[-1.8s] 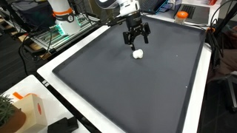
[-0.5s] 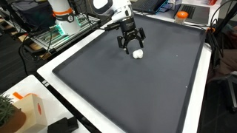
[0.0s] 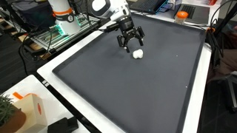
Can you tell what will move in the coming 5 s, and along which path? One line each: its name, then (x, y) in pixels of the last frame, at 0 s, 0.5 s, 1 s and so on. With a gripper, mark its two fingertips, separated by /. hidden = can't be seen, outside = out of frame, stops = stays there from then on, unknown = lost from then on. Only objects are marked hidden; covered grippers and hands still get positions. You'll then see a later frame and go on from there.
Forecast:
gripper: (129, 52)/(142, 46) (129, 52)/(141, 47) (126, 53)/(139, 47) (131, 46)/(144, 38) (115, 50)/(129, 42) (126, 15)/(136, 14) outside (139, 13)/(143, 6) (139, 38)/(139, 24) (129, 46)/(126, 32) (132, 49)/(129, 35)

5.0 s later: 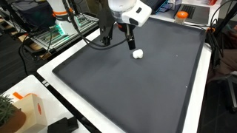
white dough lump: (138, 54) (138, 54) (138, 54) (138, 54) (139, 53) (140, 52) (141, 51) (140, 51) (140, 48) (142, 46) (143, 46)
gripper: (132, 49)/(129, 35) (134, 54)/(131, 44) (137, 55)/(134, 48) (137, 56)/(136, 52) (137, 54)/(136, 53) (141, 49)/(140, 49) (140, 51)/(139, 48) (139, 53)/(136, 44) (138, 46)/(134, 35) (141, 47)/(137, 36) (141, 54)/(137, 43)

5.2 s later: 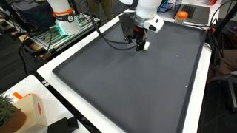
gripper: (138, 50)/(134, 39) (137, 42)/(134, 30) (137, 31)/(139, 18) (137, 9)/outside (139, 13)/(146, 2) (143, 33)/(153, 26) (144, 41)/(152, 33) (140, 43)/(149, 34) (140, 46)/(149, 38) (142, 46)/(153, 40) (144, 45)/(155, 39)

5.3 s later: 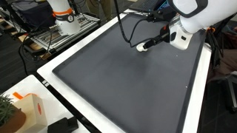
gripper: (144, 47)/(155, 42) (144, 52)/(154, 46) (145, 54)/(154, 48) (145, 55)/(154, 49) (146, 56)/(155, 49) (142, 53)/(150, 46) (141, 52)/(149, 46) (144, 48)/(153, 42) (144, 45)/(153, 38) (144, 45)/(154, 38) (147, 52)/(158, 46)

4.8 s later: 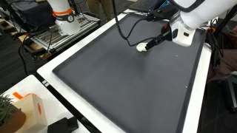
gripper: (147, 49)/(157, 42) (146, 53)/(158, 48) (138, 46)/(150, 40) (138, 44)/(150, 37) (134, 46)/(147, 39) (133, 41)/(146, 33) (136, 41)/(149, 34) (133, 41)/(146, 32) (135, 33)/(146, 24) (125, 43)/(138, 35) (135, 39)/(147, 31)

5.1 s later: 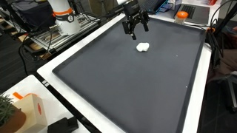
gripper: (136, 39)/(147, 31) (137, 39)/(148, 31) (138, 36)/(148, 29) (137, 36)/(147, 30) (138, 37)/(149, 30) (140, 39)/(151, 33) (143, 40)/(154, 33) (144, 32)/(154, 24) (132, 32)/(142, 26) (130, 12)/(137, 10) (131, 6)/(137, 3)

